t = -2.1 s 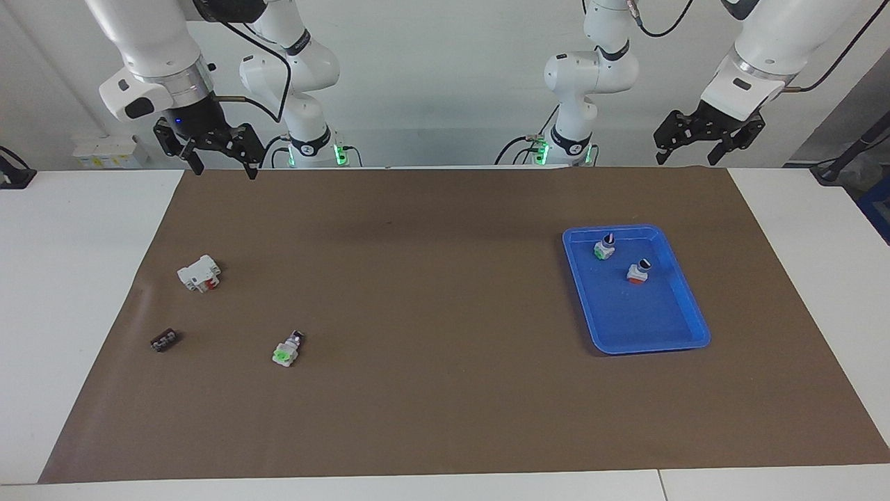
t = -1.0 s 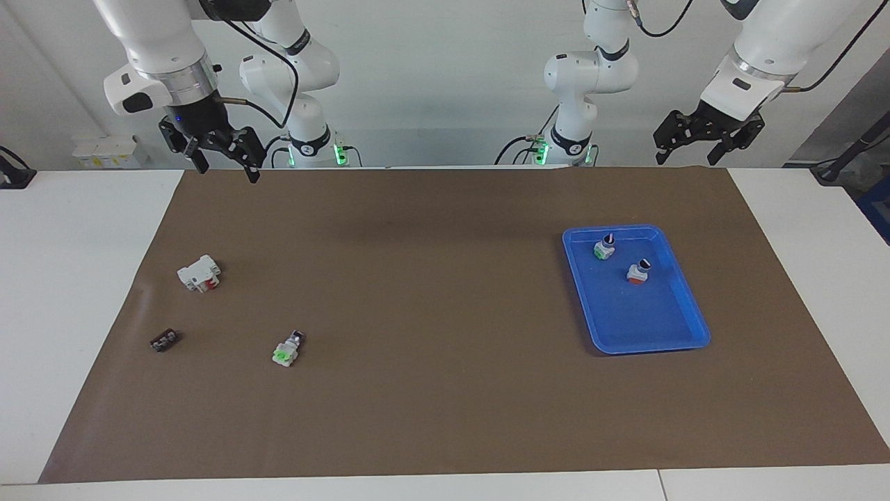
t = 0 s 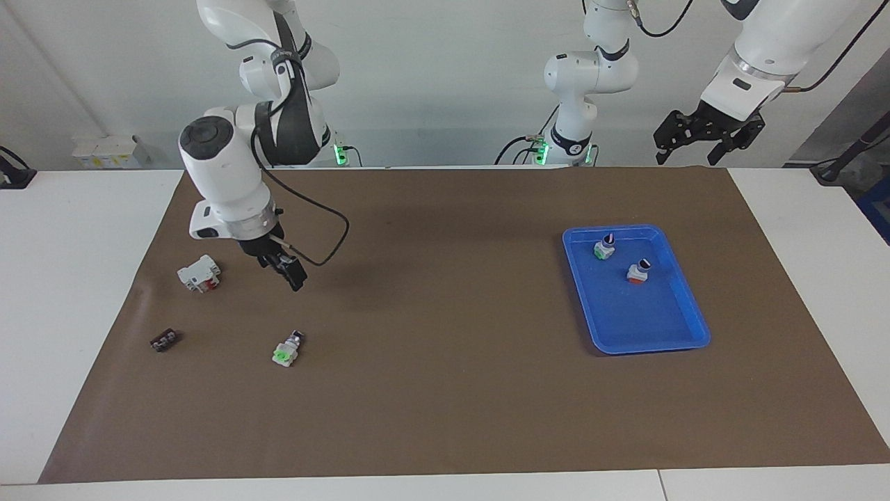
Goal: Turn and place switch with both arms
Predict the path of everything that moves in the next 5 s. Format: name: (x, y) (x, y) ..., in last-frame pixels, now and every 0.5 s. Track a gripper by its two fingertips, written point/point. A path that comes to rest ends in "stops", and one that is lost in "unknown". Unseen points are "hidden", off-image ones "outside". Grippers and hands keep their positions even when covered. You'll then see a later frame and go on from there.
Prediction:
white and green rotary switch: (288, 349) (284, 349) (280, 348) (288, 344) (328, 327) (413, 281) (479, 238) (515, 214) (533, 202) (540, 195) (544, 192)
robot's left gripper: (663, 159)/(711, 159) (663, 159)/(711, 159) (663, 159)/(711, 159) (663, 159)/(711, 159) (663, 159)/(711, 159) (659, 157)/(708, 157) (651, 150)/(699, 149) (619, 156)/(654, 151) (607, 179)/(622, 173) (581, 185)/(590, 180) (566, 190)/(574, 186)
robot's right gripper: (269, 279)/(298, 301) (265, 321)/(295, 341) (266, 337)/(291, 355) (280, 345)/(291, 355) (347, 317)/(354, 330) (428, 272)/(432, 288) (488, 230)/(491, 246) (530, 209)/(531, 226) (541, 198)/(542, 215) (542, 196)/(543, 212) (549, 193)/(551, 208)

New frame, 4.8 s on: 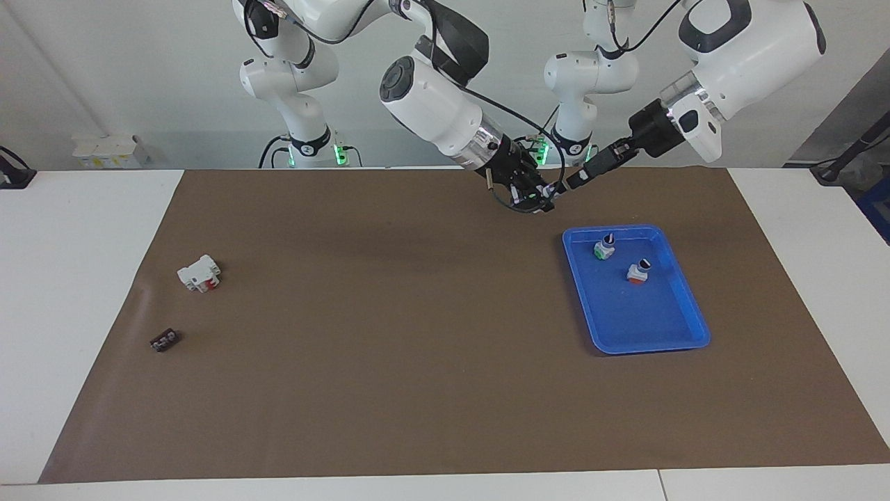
white and green rotary switch: (544, 192) (544, 192) (544, 192) (544, 192) (544, 194) (546, 196) (548, 195) (551, 192) (565, 197) (581, 206) (600, 247)
robot's left gripper: (572, 184)/(580, 181) (567, 191)/(572, 189) (559, 191)/(563, 189) (562, 190)/(563, 190) (562, 189)/(564, 190) (563, 191)/(566, 195) (563, 189)/(566, 193) (565, 186)/(568, 190) (585, 186)/(588, 190) (600, 197)/(604, 201) (606, 238)/(609, 241)
robot's right gripper: (548, 192)/(550, 209) (549, 193)/(551, 208) (548, 193)/(550, 209) (549, 193)/(551, 209) (549, 192)/(552, 208) (552, 196)/(554, 212) (553, 195)/(555, 211) (555, 192)/(557, 208) (546, 184)/(550, 217) (495, 209)/(510, 234) (406, 257)/(437, 272)

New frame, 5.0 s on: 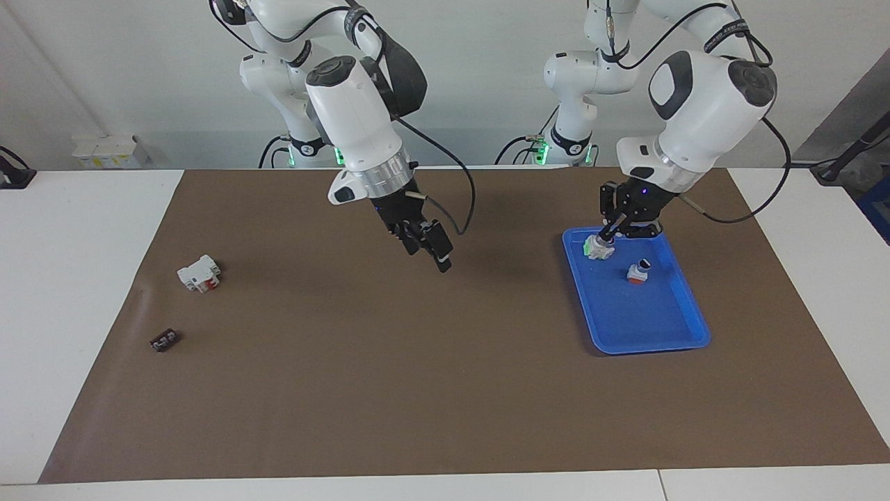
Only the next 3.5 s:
white and green rotary switch: (599, 246) (603, 271) (610, 280) (593, 264) stops
robot's left gripper: (605, 235)/(609, 239) (612, 266)/(615, 269) (614, 270)/(619, 274) (610, 257)/(634, 279) (610, 246)/(651, 260) (641, 211)/(685, 213) (672, 186)/(722, 187) (669, 157)/(717, 157)
robot's right gripper: (410, 256)/(441, 271) (312, 256)/(354, 268) (211, 198)/(260, 207) (196, 165)/(244, 172) (198, 171)/(248, 178) stops

